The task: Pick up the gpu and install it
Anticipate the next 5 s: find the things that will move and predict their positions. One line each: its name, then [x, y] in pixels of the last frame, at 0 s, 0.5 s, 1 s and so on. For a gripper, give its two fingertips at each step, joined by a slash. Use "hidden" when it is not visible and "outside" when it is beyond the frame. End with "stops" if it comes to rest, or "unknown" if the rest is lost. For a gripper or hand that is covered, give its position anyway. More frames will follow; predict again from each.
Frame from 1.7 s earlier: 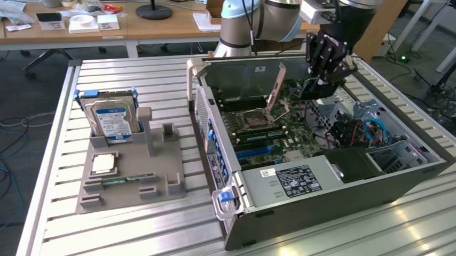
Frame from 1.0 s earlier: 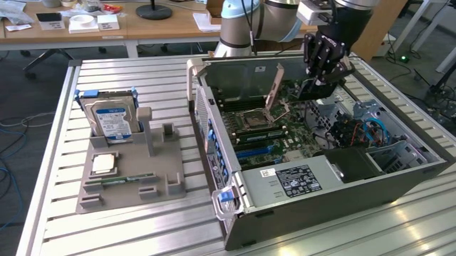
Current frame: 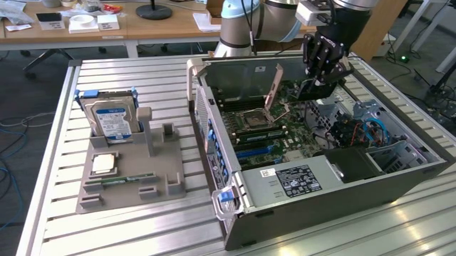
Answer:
graphics card with metal bracket: [300, 89] [299, 90] [298, 91] [298, 92] [297, 93] [297, 94] [297, 95] stops
gripper: [307, 87]/[311, 91] [306, 88]/[310, 93] [306, 88]/[310, 93] [306, 88]/[310, 93] [306, 90]/[309, 95] [305, 91]/[309, 96] [305, 92]/[308, 97] stops

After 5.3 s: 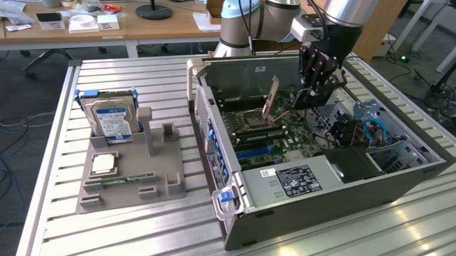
gripper: [303, 96]/[307, 101] [303, 97]/[306, 102] [302, 98]/[305, 103] [302, 99]/[305, 104] [302, 99]/[305, 104] [300, 99]/[304, 104] [299, 100]/[302, 105] [298, 100]/[302, 105] stops

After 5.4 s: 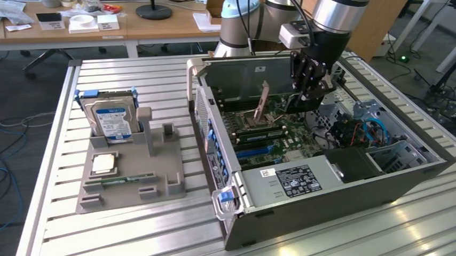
graphics card with metal bracket: [287, 103] [287, 103] [287, 105] [286, 106] [284, 108] [283, 109] [282, 111] [280, 112] [279, 113] stops
gripper: [295, 100]/[298, 105] [295, 100]/[298, 105] [294, 101]/[298, 106] [293, 104]/[296, 109] [291, 106]/[295, 111] [290, 108]/[293, 113] [289, 109]/[292, 114] [287, 109]/[291, 114] [286, 109]/[289, 114] stops

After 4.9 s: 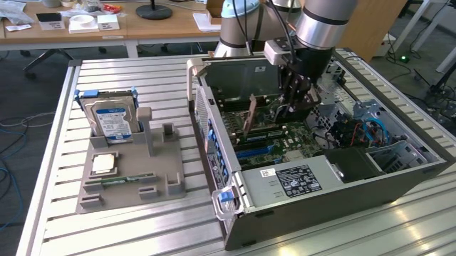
graphics card with metal bracket: [276, 115] [276, 117] [274, 118] [273, 120] [272, 122] [270, 123] [268, 125] [267, 127] [265, 129] stops
gripper: [283, 111]/[287, 116] [282, 112]/[286, 117] [282, 114]/[285, 119] [280, 116]/[283, 121] [279, 118]/[282, 123] [278, 119]/[281, 125] [276, 121]/[279, 126] [273, 123]/[277, 128] [272, 124]/[275, 129] [270, 126]/[273, 131] [268, 128]/[271, 133]

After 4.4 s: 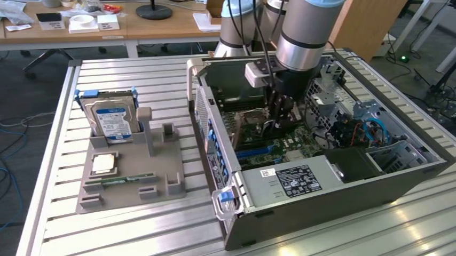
graphics card with metal bracket: [264, 130] [263, 131] [262, 132] [260, 133] [260, 133] [259, 134] [259, 134] [258, 134] stops
gripper: [270, 126]/[273, 131] [268, 127]/[271, 133] [267, 128]/[270, 133] [266, 129]/[269, 134] [266, 130]/[269, 135] [265, 130]/[268, 135] [264, 130]/[267, 136] stops

